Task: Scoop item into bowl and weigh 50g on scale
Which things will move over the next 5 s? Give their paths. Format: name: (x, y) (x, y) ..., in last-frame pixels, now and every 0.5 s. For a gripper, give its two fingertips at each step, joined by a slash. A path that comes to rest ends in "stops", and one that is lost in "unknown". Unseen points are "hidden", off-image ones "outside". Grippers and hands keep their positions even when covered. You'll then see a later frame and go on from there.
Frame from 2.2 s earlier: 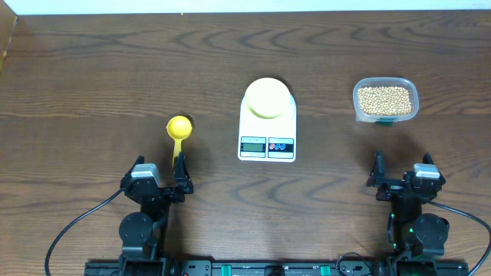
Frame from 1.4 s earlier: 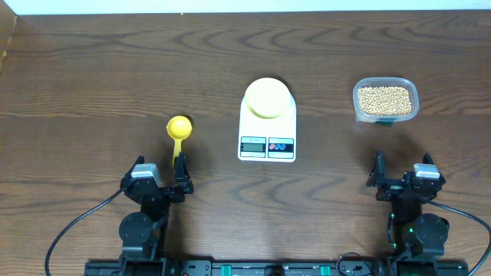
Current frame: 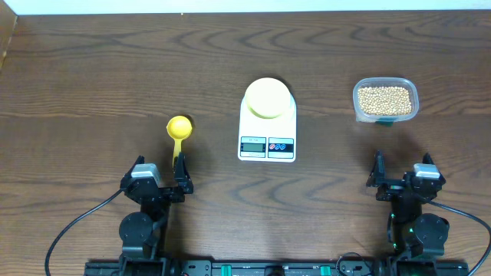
robot's left gripper: (144, 157)/(181, 155) (144, 157)/(181, 155) (144, 157)/(181, 155) (144, 157)/(181, 155) (144, 157)/(181, 155) (144, 157)/(181, 155) (147, 158)/(183, 157) (148, 159)/(184, 157) (142, 149)/(180, 146) (141, 133)/(180, 130) (129, 124)/(168, 119)

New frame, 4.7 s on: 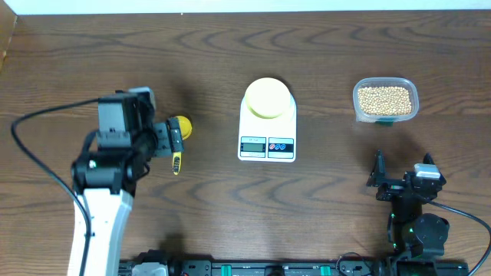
robot's left gripper: (135, 130)/(175, 126) (134, 126)/(171, 122) (138, 120)/(173, 118) (141, 123)/(175, 122) (145, 127)/(177, 126) (147, 126)/(178, 125) (148, 128)/(179, 127) (149, 131)/(180, 130) stops

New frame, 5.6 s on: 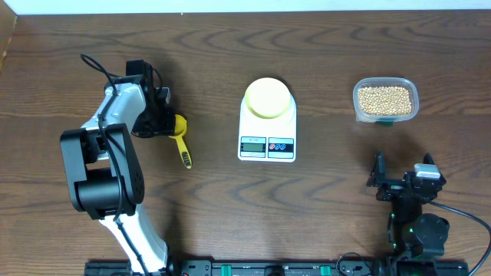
yellow measuring scoop: (179, 136) (175, 136) (174, 137) (173, 137) (173, 138) (173, 141) (173, 136) (163, 100) (165, 92) (169, 88) (171, 91)
robot's left gripper: (159, 133)/(172, 132) (162, 133)/(168, 132) (164, 132)/(166, 132) (164, 132)/(166, 132) (164, 132)/(166, 132) (165, 136)/(166, 136) (164, 133)/(165, 133) (144, 100)/(146, 99) (151, 96)/(152, 95) (154, 96)/(155, 94) (156, 104)/(156, 103)
robot's right gripper: (379, 151)/(423, 155) (379, 151)/(423, 155) (379, 151)/(423, 155) (379, 151)/(423, 155) (379, 151)/(423, 155) (379, 151)/(423, 155) (379, 151)/(423, 155) (379, 151)/(424, 155) (381, 146)/(426, 148) (384, 131)/(430, 132) (340, 95)/(371, 85)

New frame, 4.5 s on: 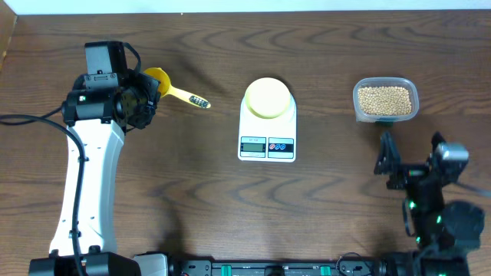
yellow measuring scoop: (169, 88) (171, 91) (182, 93) (211, 95) (243, 97) (255, 98) (253, 99) (252, 99) (254, 100) (265, 100) (293, 89)
robot's left gripper: (154, 96)/(155, 94) (156, 104)/(156, 103) (171, 105)/(171, 103) (200, 108)/(200, 107) (236, 110)/(236, 109) (241, 113)/(241, 111) (241, 113)/(241, 112) (241, 114)/(241, 112) (240, 128)/(242, 98) (237, 128)/(244, 96) (220, 118)/(245, 96)
robot's right gripper: (384, 131)/(430, 132) (340, 95)/(371, 85) (310, 84)/(323, 88) (264, 98)/(280, 103) (257, 98)/(273, 103) (261, 96)/(272, 100) (264, 95)/(270, 98) (267, 96)/(267, 96) (267, 96)/(267, 96) (278, 95)/(278, 95) (312, 82)/(312, 82)

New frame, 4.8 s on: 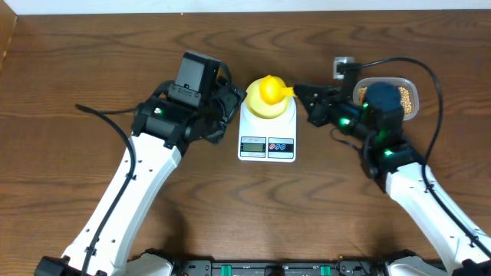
yellow measuring scoop: (284, 90) (307, 88) (328, 84) (336, 89) (337, 93) (339, 94) (342, 96) (345, 98) (358, 93) (374, 90) (385, 88)
robot's left gripper: (225, 122)/(242, 94) (216, 113)/(249, 102) (215, 109)/(250, 107) (215, 109)/(250, 107) (215, 109)/(250, 107) (215, 109)/(250, 107) (215, 109)/(250, 107) (215, 109)/(250, 107) (211, 113)/(246, 112) stops
robot's right gripper: (297, 87)/(297, 87) (329, 79)/(329, 79) (343, 77)/(343, 77) (346, 85)/(346, 85) (347, 85)/(347, 85) (346, 91)/(346, 91) (346, 97)/(346, 97) (349, 95)/(349, 95) (364, 85)/(364, 85) (389, 77)/(389, 77) (390, 79)/(390, 79)

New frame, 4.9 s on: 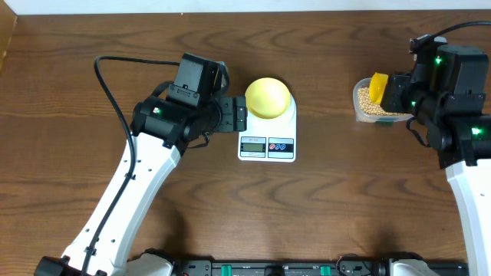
robot's left gripper: (211, 111)/(246, 112) (211, 112)/(246, 114) (220, 125)/(255, 137) (230, 134)/(261, 144) (234, 134)/(265, 143) (235, 133)/(266, 142) (243, 134)/(274, 144) stops

